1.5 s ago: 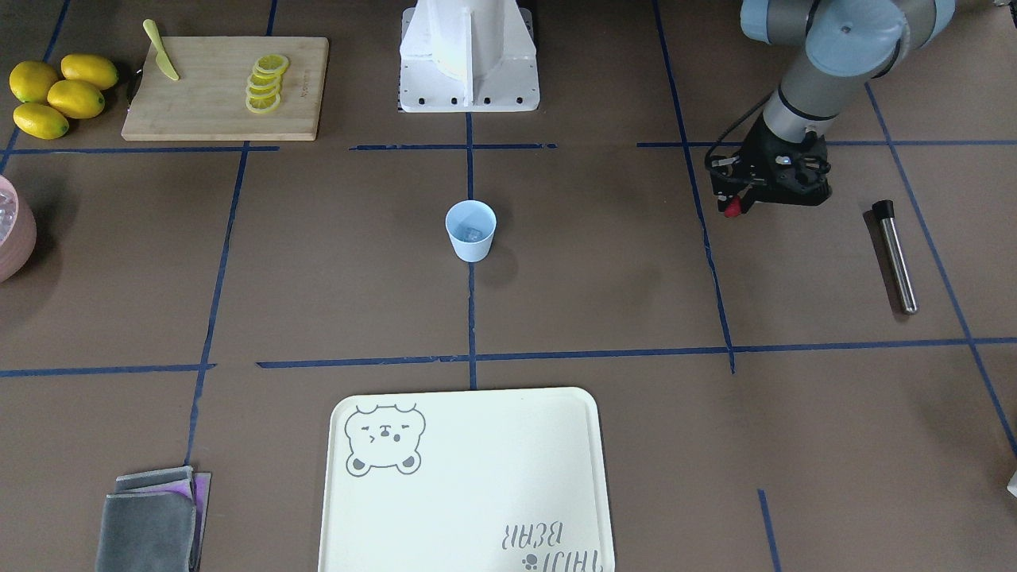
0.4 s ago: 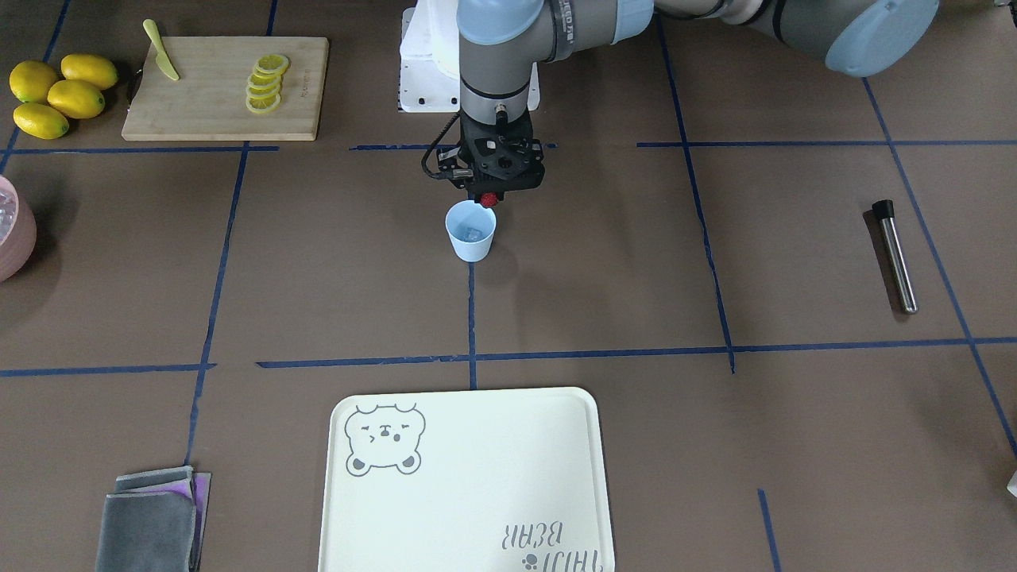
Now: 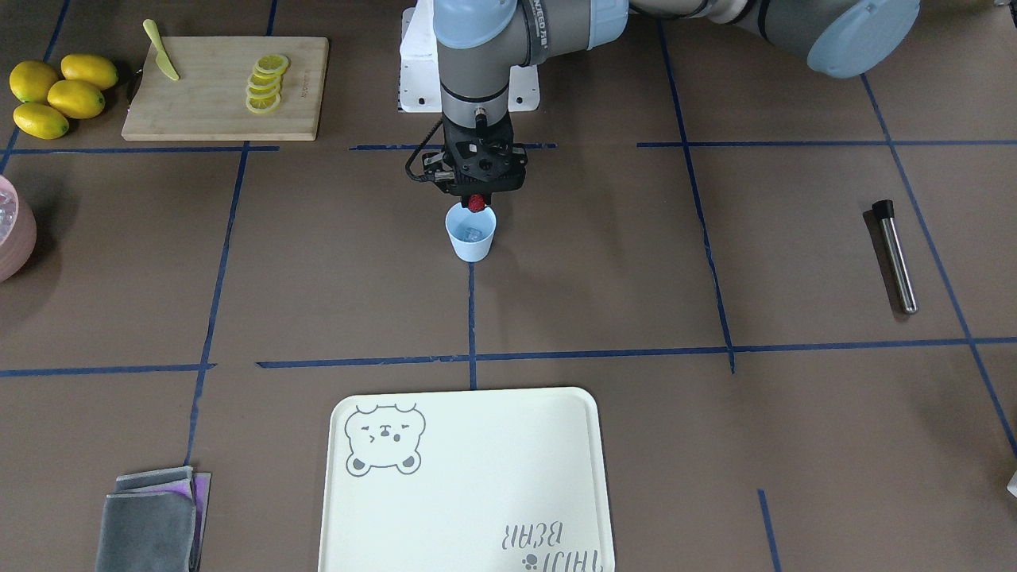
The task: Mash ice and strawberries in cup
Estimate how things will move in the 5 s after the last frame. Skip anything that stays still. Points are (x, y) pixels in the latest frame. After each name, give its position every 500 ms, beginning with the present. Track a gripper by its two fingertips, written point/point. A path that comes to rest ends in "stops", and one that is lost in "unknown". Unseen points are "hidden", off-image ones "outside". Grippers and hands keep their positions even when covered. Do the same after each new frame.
red strawberry: (475, 202) (474, 215) (472, 227) stops
robot's left gripper: (484, 203)/(464, 205) (496, 199)/(451, 204) (585, 213)/(526, 216) (815, 237)/(750, 231) (1008, 251)/(939, 239) outside/(971, 250) (994, 272)/(939, 268) (937, 275)/(885, 272) (925, 274)/(874, 270) (923, 275)/(873, 271) (906, 277)/(880, 275)

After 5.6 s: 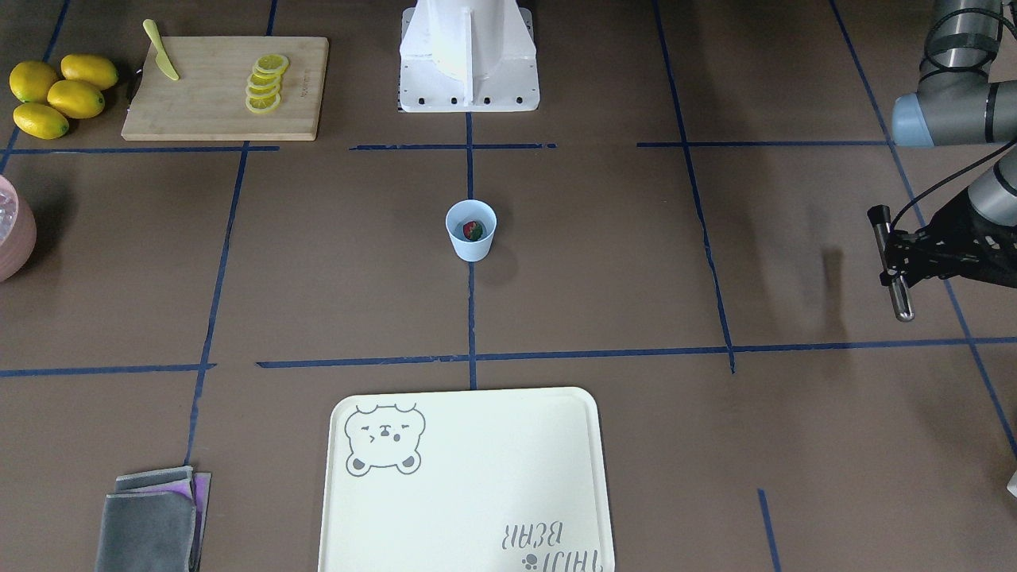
steel muddler with black tip: (892, 262) (870, 279) (783, 281) (687, 281) (551, 218) (504, 202) (482, 200) (468, 195) (460, 189) (454, 188) (450, 190)
robot's left gripper: (899, 285)/(883, 282) (879, 306)/(861, 296) (815, 302)/(798, 287) (692, 298)/(679, 280) (534, 222)/(525, 204) (493, 196)/(484, 177) (471, 194)/(462, 176) (469, 214)/(459, 198) (454, 201)/(445, 185) (429, 180)/(418, 163) (433, 199)/(419, 183)

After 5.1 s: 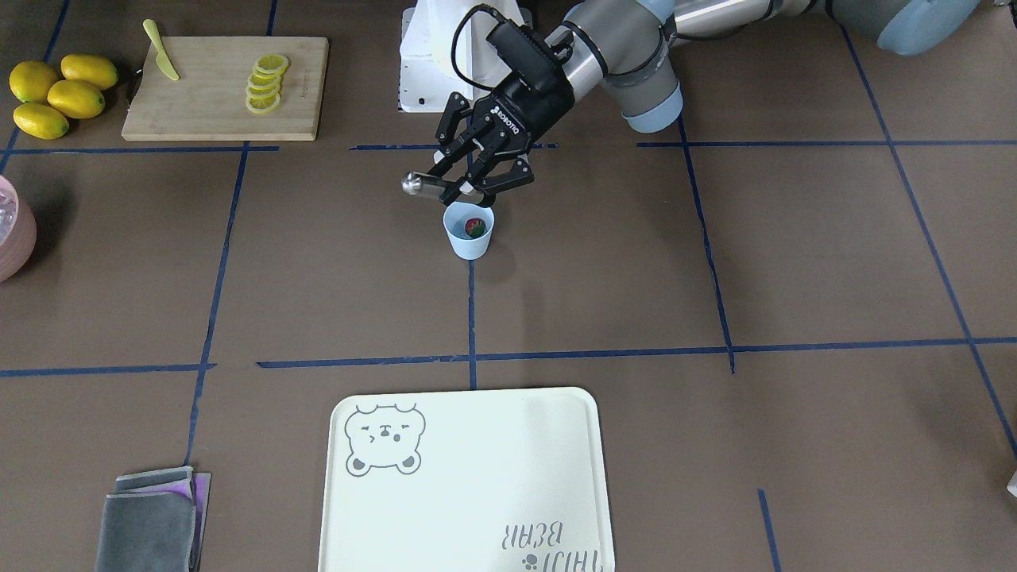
steel muddler with black tip: (450, 191) (537, 240) (684, 239) (838, 230) (899, 235) (905, 248) (910, 261) stops
robot's left gripper: (439, 205)/(425, 189) (531, 258)/(514, 248) (714, 278)/(693, 274) (891, 257)/(869, 259) (928, 258)/(908, 259) (934, 279)/(916, 280) (943, 280)/(912, 282) (951, 267)/(897, 265) outside/(1011, 228) outside outside

